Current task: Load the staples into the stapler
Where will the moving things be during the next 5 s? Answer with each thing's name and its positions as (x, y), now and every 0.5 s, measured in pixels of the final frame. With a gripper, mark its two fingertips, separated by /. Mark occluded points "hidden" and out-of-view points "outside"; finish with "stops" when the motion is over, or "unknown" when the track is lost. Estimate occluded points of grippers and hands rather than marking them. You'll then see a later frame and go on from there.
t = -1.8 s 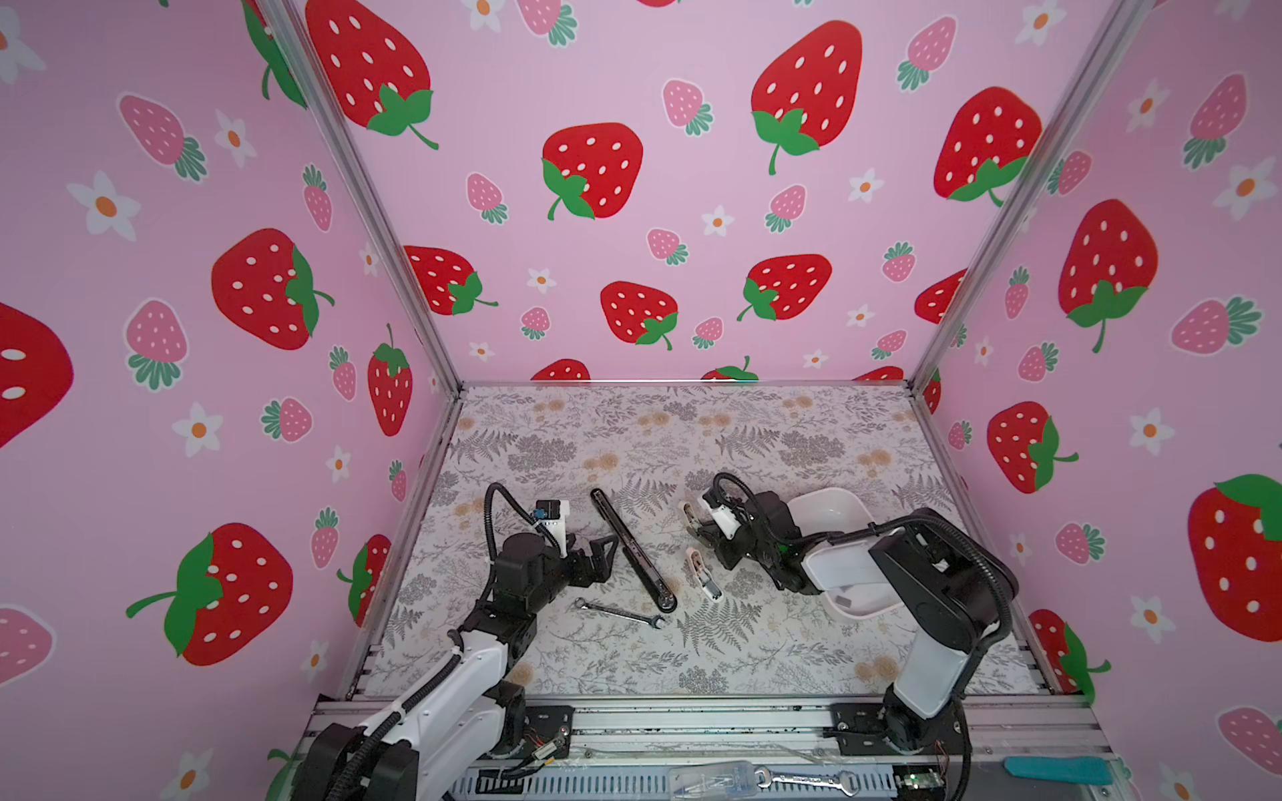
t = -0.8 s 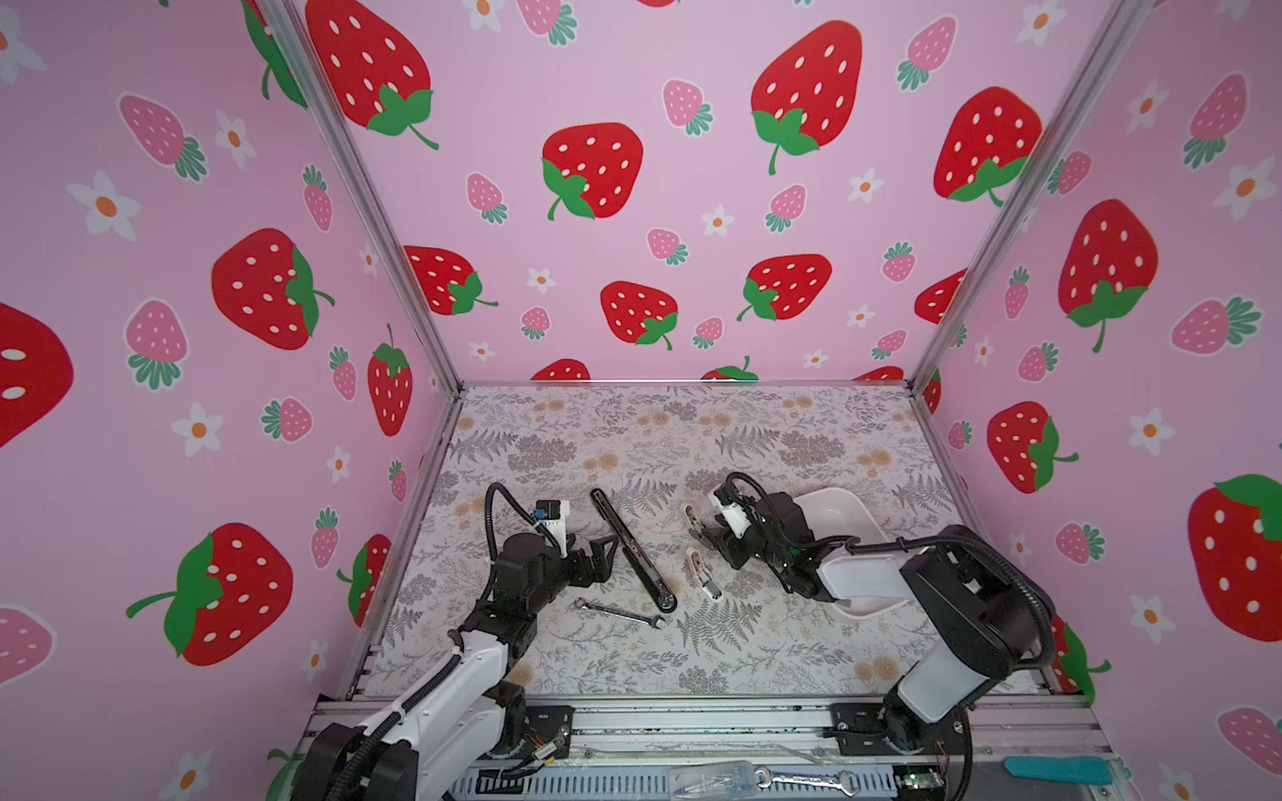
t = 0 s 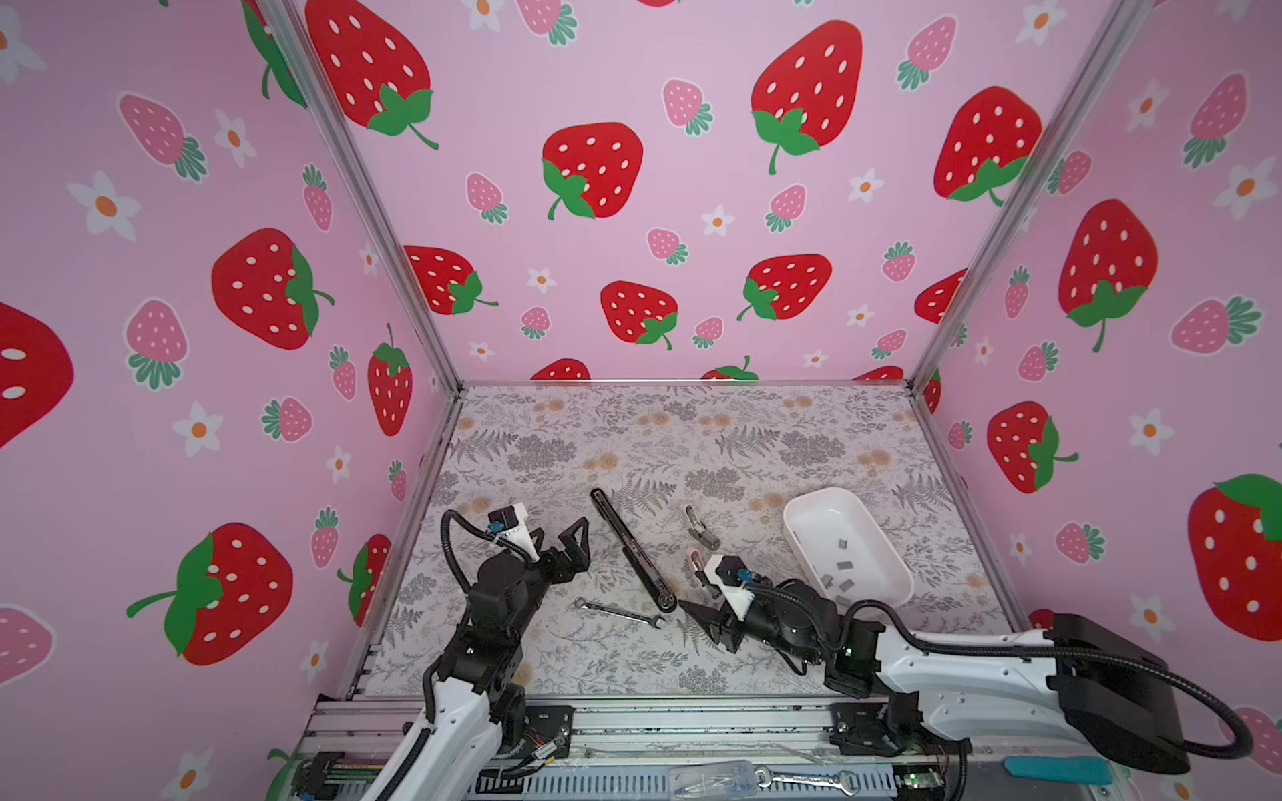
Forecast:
robot's left gripper: (543, 530)/(585, 521) (541, 554)/(584, 543) (556, 558)/(598, 546) (562, 558)/(603, 547) (564, 556)/(605, 545) (566, 554)/(607, 542) (568, 552)/(609, 540) (576, 549)/(614, 533) (588, 551)/(625, 535) (590, 541)/(626, 522) (586, 522)/(620, 502)
robot's right gripper: (680, 602)/(696, 575) (661, 620)/(680, 595) (664, 613)/(684, 590) (664, 609)/(683, 588) (650, 593)/(669, 574) (651, 585)/(660, 575) (652, 582)/(657, 576) (649, 583)/(655, 578) (647, 585)/(653, 580) stops

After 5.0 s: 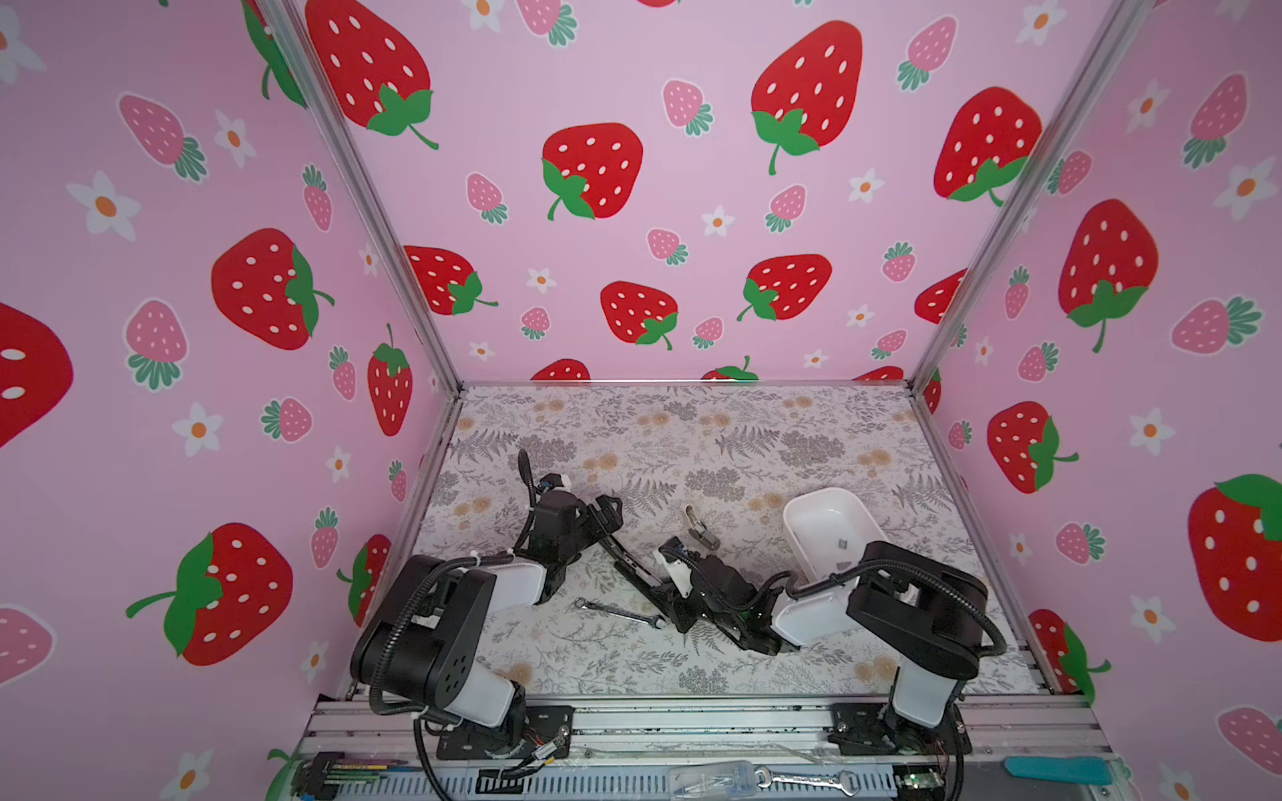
black stapler: (631, 563) (631, 567) (633, 569) (635, 571) (638, 572) (641, 575) (641, 575) (641, 575) (644, 578) (649, 583) (659, 595)
robot's left gripper: (586, 522)/(620, 502) (600, 500)/(629, 487) (603, 485)/(626, 481) (608, 496)/(629, 497) (611, 501)/(632, 504) (612, 501)/(633, 504) (612, 500)/(633, 503) (612, 502)/(633, 506) (619, 506)/(640, 511) (631, 520)/(647, 528) (643, 533)/(659, 545)
robot's right gripper: (651, 593)/(656, 588) (650, 598)/(655, 592) (653, 599)/(658, 593) (655, 600)/(660, 594) (657, 599)/(667, 586) (666, 606)/(676, 592) (667, 608)/(678, 594) stops

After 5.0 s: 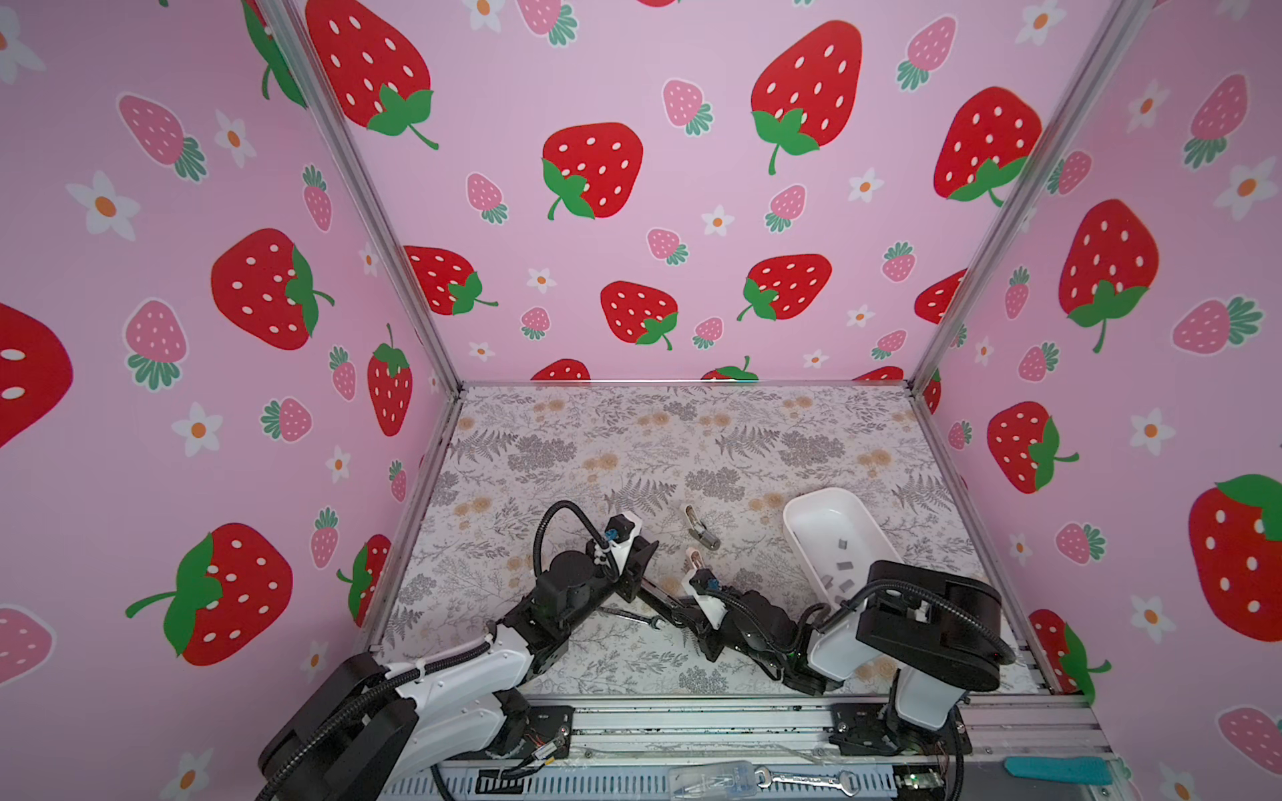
robot's left gripper: (643, 533)/(659, 545) (662, 560)/(681, 585) (665, 570)/(687, 601) (651, 557)/(677, 588) (625, 551)/(659, 576) stops
robot's right gripper: (675, 609)/(679, 603) (673, 609)/(678, 603) (673, 609)/(678, 603) (671, 612)/(682, 599) (670, 603)/(685, 584) (670, 592)/(686, 572) (663, 593)/(678, 576) (663, 597)/(676, 583) (665, 598)/(674, 587) stops

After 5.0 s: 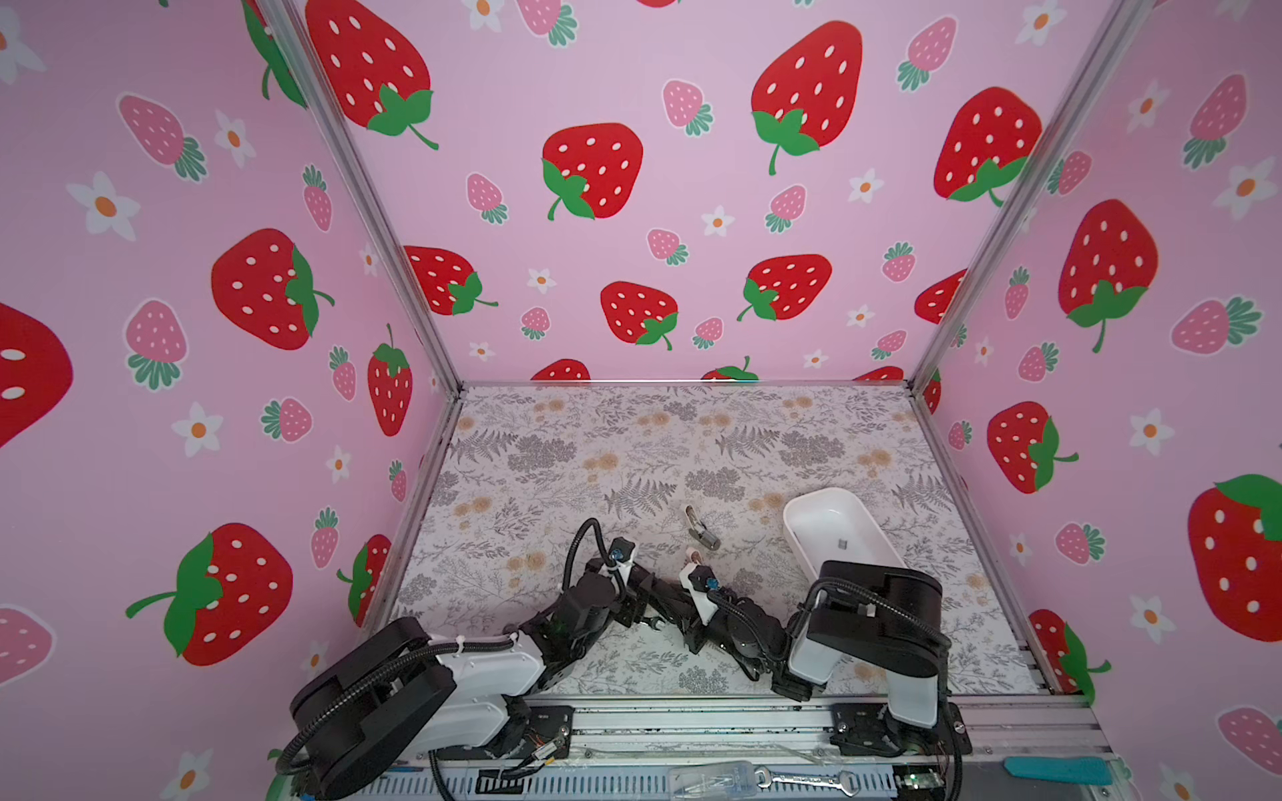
black stapler: (663, 597) (659, 597) (659, 599) (645, 590) (623, 567) (603, 537) stops
robot's left gripper: (620, 558)/(653, 577) (614, 557)/(648, 573) (619, 560)/(652, 578) (593, 546)/(635, 558) (547, 548)/(599, 546) (534, 555)/(585, 547) (545, 551)/(594, 545) (596, 542)/(640, 552) (635, 538)/(673, 556) (642, 530)/(678, 544) (647, 529)/(677, 539)
robot's right gripper: (661, 603)/(670, 592) (658, 600)/(668, 591) (654, 600)/(664, 590) (648, 605)/(663, 591) (627, 576)/(642, 566) (604, 553)/(619, 544) (616, 567)/(638, 552) (686, 575)/(711, 558) (712, 601)/(735, 584) (707, 604)/(727, 590) (705, 599)/(719, 589)

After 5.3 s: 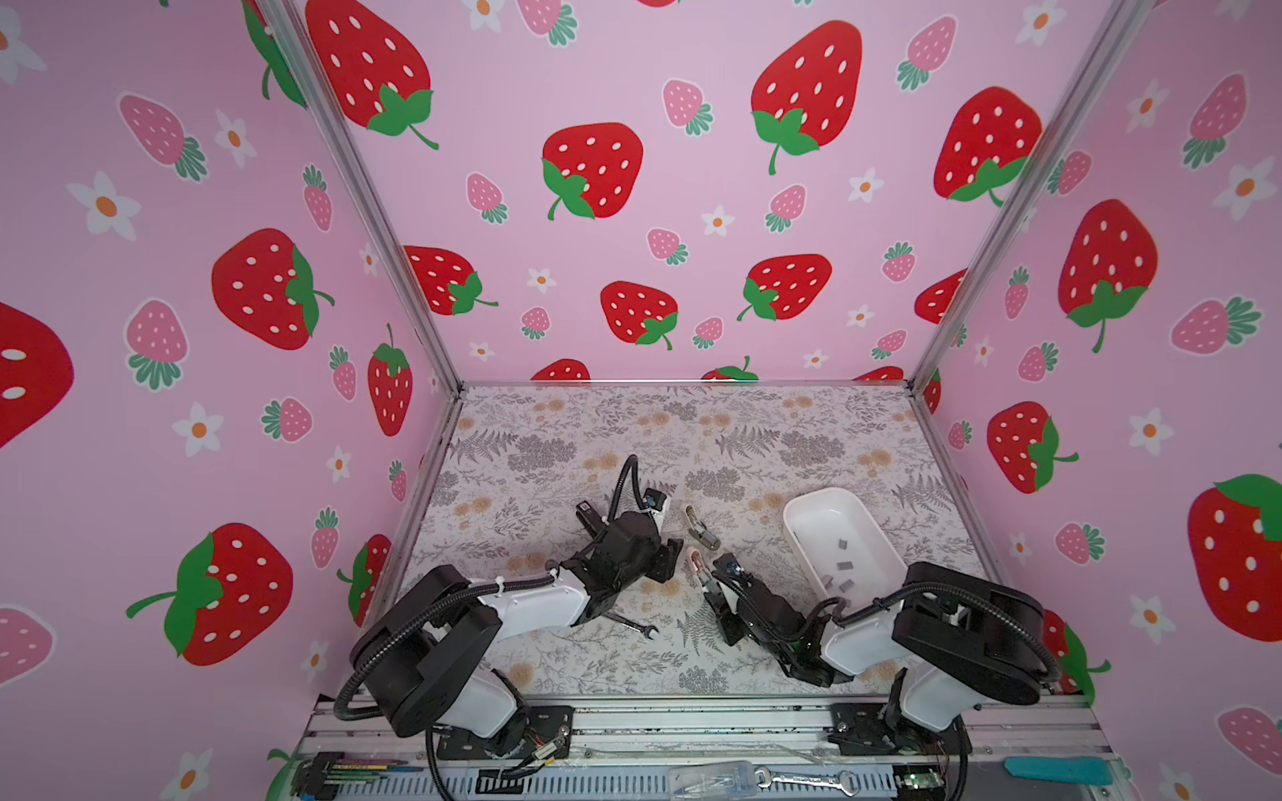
robot's left gripper: (656, 533)/(683, 544) (667, 537)/(691, 550) (684, 546)/(706, 562) (689, 555)/(710, 573) stops

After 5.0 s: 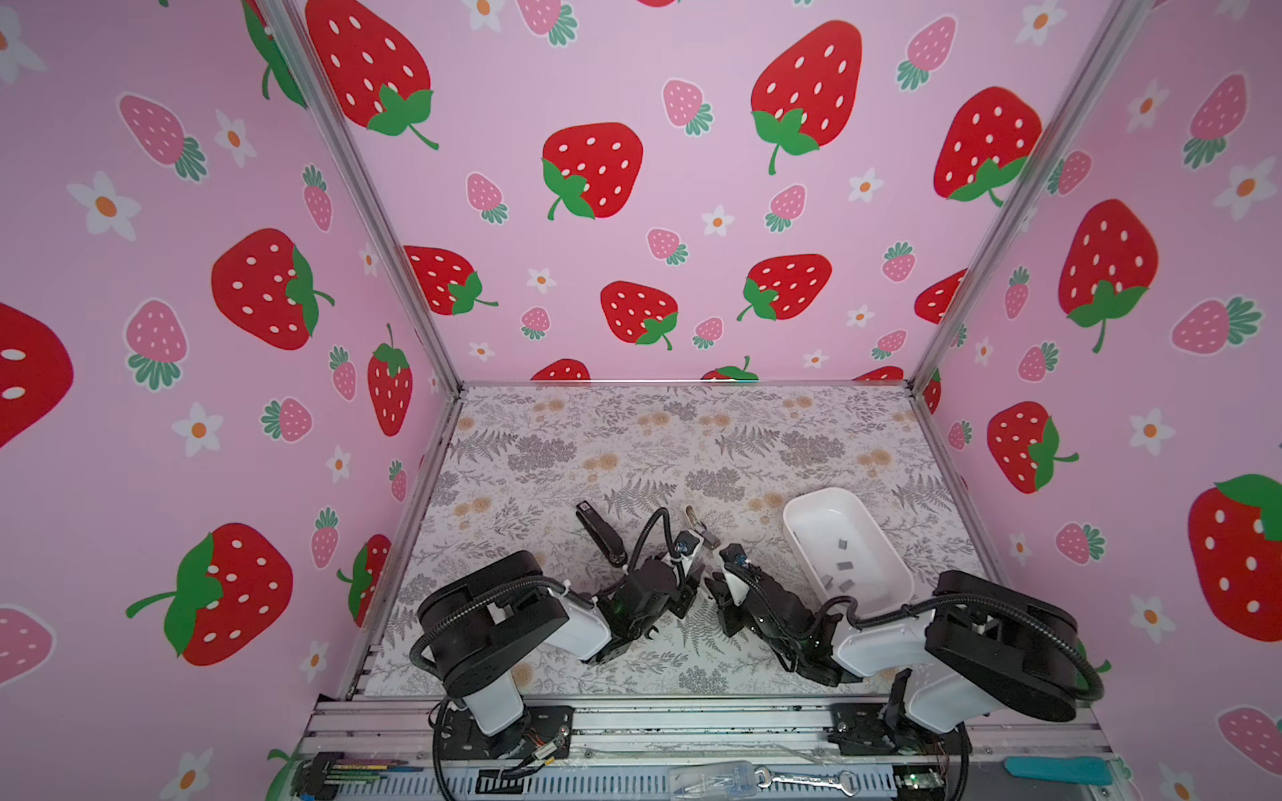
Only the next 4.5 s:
small pink stapler: (711, 583) (711, 583) (711, 583) (711, 583) (711, 584) (709, 587) (688, 579) (666, 574) stops
robot's left gripper: (686, 556)/(703, 570) (688, 555)/(706, 569) (688, 555)/(706, 568) (688, 555)/(705, 568) (681, 552)/(701, 565) (649, 532)/(675, 544) (612, 520)/(648, 528) (583, 522)/(620, 523) (603, 508)/(638, 510) (621, 497)/(654, 501)
robot's right gripper: (706, 583)/(713, 577) (705, 584)/(712, 580) (705, 583)/(712, 579) (707, 585)/(713, 581) (701, 580)/(713, 573) (701, 592)/(725, 574) (679, 578)/(691, 570) (649, 566)/(672, 551) (691, 539)/(715, 526) (704, 557)/(728, 540)

